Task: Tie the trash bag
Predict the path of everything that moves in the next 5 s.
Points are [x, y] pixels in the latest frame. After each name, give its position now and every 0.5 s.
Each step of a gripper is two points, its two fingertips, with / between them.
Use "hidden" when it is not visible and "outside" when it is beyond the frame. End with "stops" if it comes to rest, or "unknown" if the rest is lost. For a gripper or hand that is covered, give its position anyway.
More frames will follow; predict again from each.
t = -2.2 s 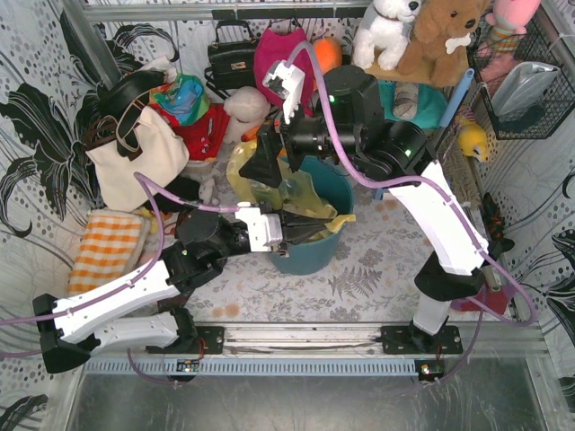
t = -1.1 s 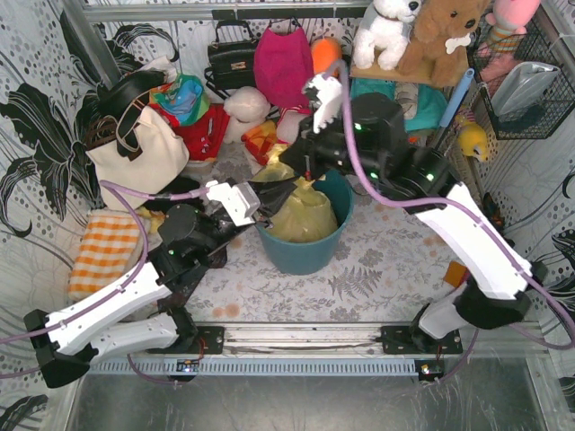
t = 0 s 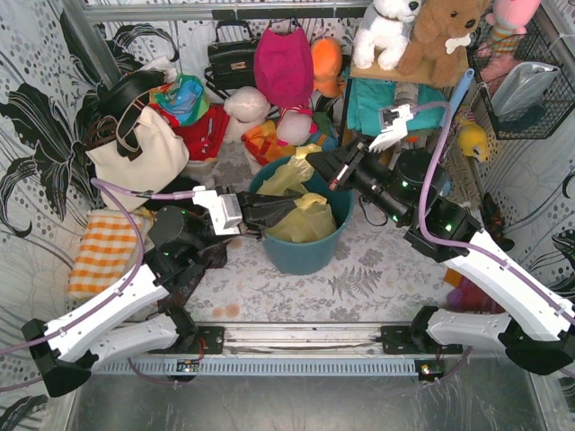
robot's left gripper: [305, 198]/[305, 198] [295, 189]/[306, 225] [249, 144]/[280, 177] [273, 136]/[302, 168] [292, 146]/[295, 150] [291, 167]/[295, 174] [294, 155]/[306, 183] [305, 179]/[305, 179] [302, 186]/[302, 186] [299, 183]/[299, 183] [297, 178]/[297, 178]
robot's right gripper: [308, 154]/[308, 154] [307, 143]/[307, 143] [301, 145]/[301, 145] [280, 137]/[280, 137] [279, 141]/[279, 141] [281, 142]/[281, 142] [267, 150]/[267, 150] [265, 154]/[265, 154] [290, 147]/[290, 147] [297, 147]/[297, 147] [312, 138]/[332, 128]

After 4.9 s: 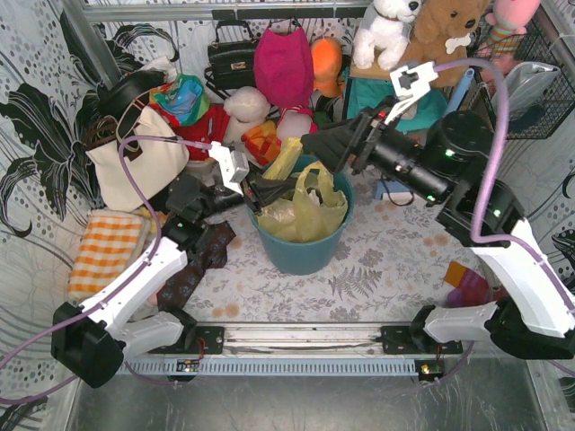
yellow trash bag: [301, 201] [301, 203] [298, 205] [294, 207] stops
robot's left gripper: [298, 179]/[298, 179] [296, 176]/[296, 176] [296, 181]/[296, 181] [297, 196]/[297, 196] [292, 211]/[292, 211] [292, 216]/[292, 216] [292, 217]/[292, 217] [292, 200]/[290, 232] [284, 191]/[280, 234] [286, 196]/[279, 239] [291, 190]/[285, 231]
robot's right gripper: [304, 136]/[321, 127] [311, 165]/[334, 153] [316, 168]/[316, 168] [254, 168]/[254, 168] [259, 169]/[266, 161] [289, 167]/[304, 152] [297, 188]/[316, 175] [305, 181]/[305, 181] stops

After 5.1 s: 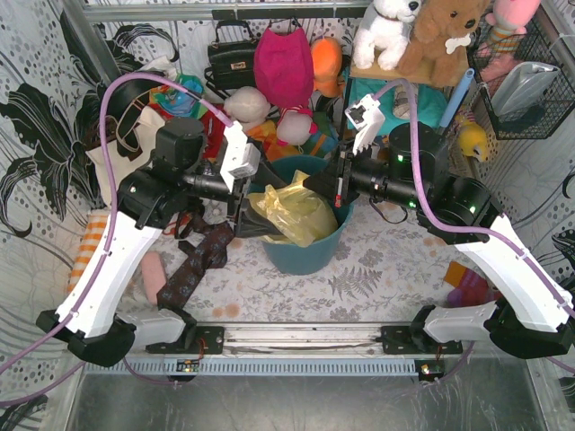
robot's left gripper: [290, 191]/[284, 232] [290, 194]/[283, 234] [286, 195]/[280, 236] [289, 183]/[291, 210] [284, 175]/[291, 208] [271, 176]/[278, 213] [275, 191]/[277, 201] [282, 188]/[283, 197] [280, 186]/[282, 193] [284, 176]/[285, 181] [283, 176]/[285, 182]
robot's right gripper: [304, 181]/[304, 181] [304, 181]/[304, 181] [305, 180]/[305, 180] [305, 180]/[305, 180] [307, 180]/[307, 180] [308, 181]/[308, 181] [308, 181]/[308, 181] [302, 185]/[302, 185] [293, 173]/[293, 173] [296, 171]/[296, 171] [295, 180]/[295, 180]

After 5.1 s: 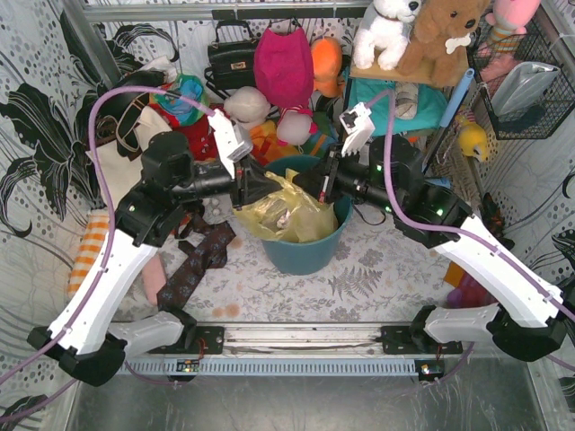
robot's left gripper: [282, 180]/[284, 186] [281, 181]/[282, 184] [275, 173]/[277, 175] [275, 173]/[276, 175] [275, 174]/[276, 175] [275, 177]/[276, 180] [274, 183]/[276, 185] [273, 196]/[274, 198] [275, 203]/[275, 204] [274, 214]/[275, 216] [275, 221]/[276, 222]
robot's right gripper: [294, 177]/[294, 177] [282, 150]/[282, 150] [280, 174]/[280, 174] [278, 190]/[278, 190] [281, 195]/[281, 195] [287, 183]/[287, 183] [289, 177]/[289, 177] [282, 181]/[282, 181] [266, 181]/[266, 181] [259, 183]/[259, 183] [261, 185]/[261, 185]

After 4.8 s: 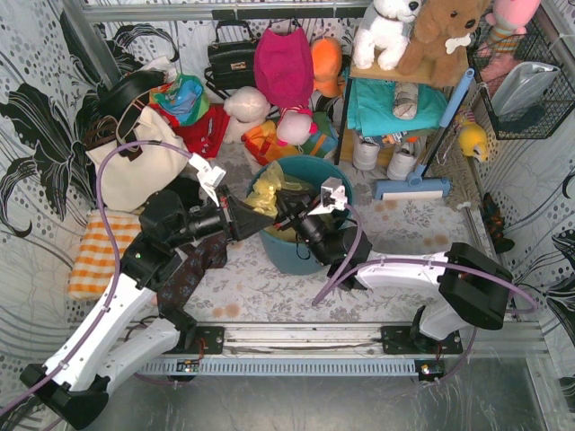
robot's left gripper: [274, 219]/[275, 220] [275, 221]/[275, 222] [277, 227]/[278, 227] [277, 231]/[277, 231] [277, 233]/[277, 233] [265, 227]/[274, 234] [249, 222]/[261, 237] [229, 196]/[249, 210] [259, 204]/[266, 207] [268, 221]/[268, 221] [238, 195]/[255, 205]
robot's right gripper: [260, 183]/[260, 183] [272, 183]/[272, 183] [271, 179]/[271, 179] [255, 186]/[255, 186] [252, 198]/[252, 198] [252, 189]/[252, 189] [258, 185]/[258, 185] [266, 188]/[266, 188] [265, 197]/[265, 197] stops

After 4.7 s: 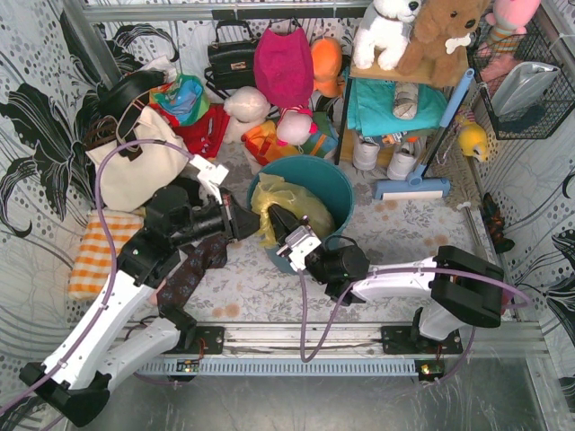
robot's left gripper: [267, 221]/[269, 223] [231, 185]/[249, 193] [254, 183]/[265, 183] [255, 192]/[255, 192] [263, 203]/[263, 203] [237, 191]/[248, 192] [240, 184]/[253, 185] [245, 180]/[257, 179] [247, 182]/[256, 182] [248, 187]/[257, 187] [255, 186]/[255, 186]
robot's right gripper: [262, 196]/[262, 196] [263, 195]/[263, 195] [263, 195]/[263, 195] [263, 194]/[263, 194] [260, 191]/[260, 191] [257, 193]/[257, 193] [253, 192]/[253, 192] stops

